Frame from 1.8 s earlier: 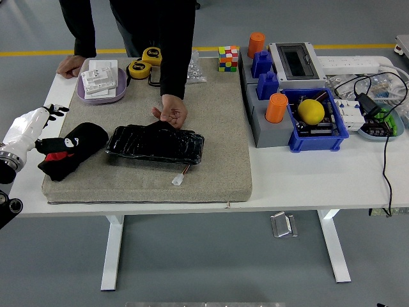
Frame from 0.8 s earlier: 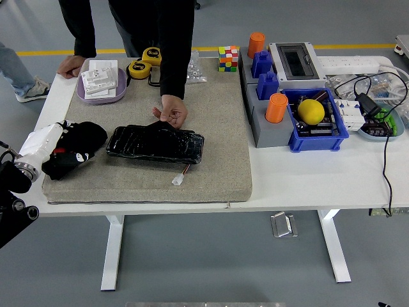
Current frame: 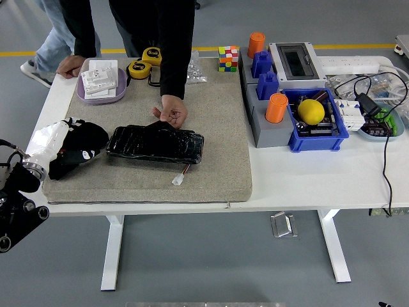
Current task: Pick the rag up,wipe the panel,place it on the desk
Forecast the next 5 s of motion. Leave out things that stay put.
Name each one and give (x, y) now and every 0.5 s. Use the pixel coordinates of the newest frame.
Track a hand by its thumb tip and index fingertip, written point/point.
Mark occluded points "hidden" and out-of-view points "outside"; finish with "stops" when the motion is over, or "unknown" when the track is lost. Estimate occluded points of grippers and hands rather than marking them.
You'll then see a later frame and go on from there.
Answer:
black and red rag: (75, 150) (75, 151) (75, 153) (74, 153) (73, 148) (73, 139) (79, 132) (93, 132) (103, 136) (116, 139) (132, 140)
left robot hand: (100, 152)/(85, 123) (96, 152)/(83, 126) (92, 151)/(82, 130) (90, 150)/(80, 130) (89, 145)/(79, 124) (88, 136)/(78, 114) (94, 129)/(84, 107) (108, 129)/(98, 107) (118, 133)/(109, 111) (132, 136)/(124, 114) (147, 138)/(141, 115)

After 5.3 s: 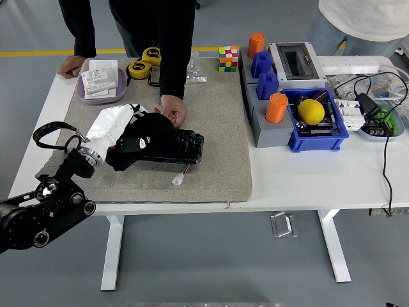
black and red rag: (140, 140) (153, 143) (164, 145) (174, 148) (173, 146) (159, 143) (143, 140) (126, 138) (112, 137) (102, 136) (113, 137)
left robot hand: (155, 138)/(148, 115) (167, 141)/(163, 118) (179, 143)/(175, 120) (190, 148)/(187, 124) (189, 145)/(186, 121) (174, 142)/(170, 118) (156, 138)/(151, 115) (140, 136)/(132, 113) (126, 134)/(118, 112) (116, 133)/(107, 111) (127, 135)/(119, 113)

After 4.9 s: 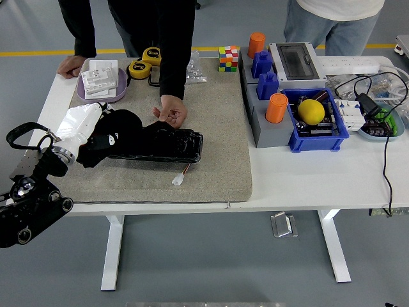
black and red rag: (109, 137) (130, 139) (148, 141) (160, 145) (171, 148) (181, 150) (173, 148) (152, 142) (138, 140) (120, 135) (107, 135)
left robot hand: (123, 134)/(114, 113) (144, 136)/(138, 114) (162, 141)/(158, 118) (174, 143)/(172, 121) (185, 147)/(184, 124) (196, 151)/(195, 127) (188, 147)/(187, 124) (166, 141)/(163, 119) (151, 138)/(147, 116) (134, 133)/(128, 111) (120, 132)/(113, 111)
left hand of person in white: outside (267, 6)/(262, 10) (228, 136)/(201, 143) (227, 136)/(207, 143) (228, 127)/(213, 135) (237, 20)/(235, 26) outside outside outside outside outside

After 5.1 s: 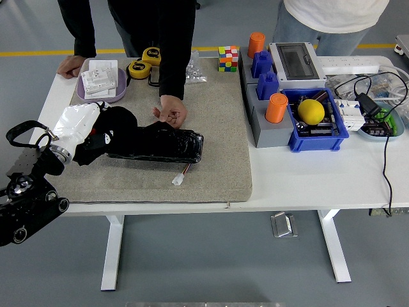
black and red rag: (104, 135) (120, 132) (135, 137) (150, 141) (166, 147) (178, 150) (178, 149) (158, 144) (135, 141) (121, 138) (106, 136)
left robot hand: (118, 132)/(111, 111) (134, 130)/(128, 108) (147, 134)/(143, 113) (163, 139)/(160, 117) (179, 146)/(178, 124) (192, 149)/(192, 126) (192, 149)/(192, 126) (172, 143)/(170, 121) (147, 139)/(143, 118) (133, 136)/(127, 114) (118, 134)/(111, 112)

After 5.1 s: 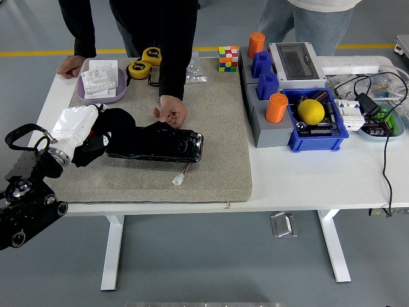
black and red rag: (103, 136) (75, 135) (66, 141) (64, 150) (66, 157) stops
left robot hand: (115, 134)/(107, 112) (88, 132)/(77, 111) (79, 138)/(68, 116) (77, 146)/(65, 125) (79, 152)/(68, 132) (86, 153)/(71, 131) (92, 151)/(71, 129) (90, 140)/(70, 119) (90, 119)/(68, 98) (93, 86)/(72, 65) (81, 58)/(59, 34)
left hand of person in black: (75, 75)/(66, 77) (75, 75)/(66, 77) (75, 75)/(66, 77) (75, 75)/(66, 77) (72, 48)/(81, 48) (111, 45)/(117, 45) (142, 65)/(149, 70) (158, 103)/(166, 110) (161, 120)/(167, 123) (162, 123)/(160, 126) (161, 124)/(160, 127)
right hand of person in black: (161, 121)/(167, 125) (161, 121)/(167, 125) (161, 121)/(167, 125) (161, 121)/(166, 125) (163, 84)/(158, 89) (166, 15)/(163, 17) outside outside outside outside outside

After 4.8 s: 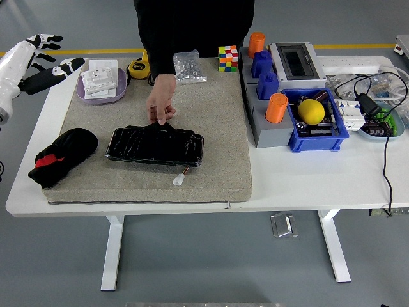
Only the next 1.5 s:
left robot hand: (84, 61)/(63, 38) (75, 54)/(52, 28) (66, 56)/(42, 29) (59, 61)/(36, 36)

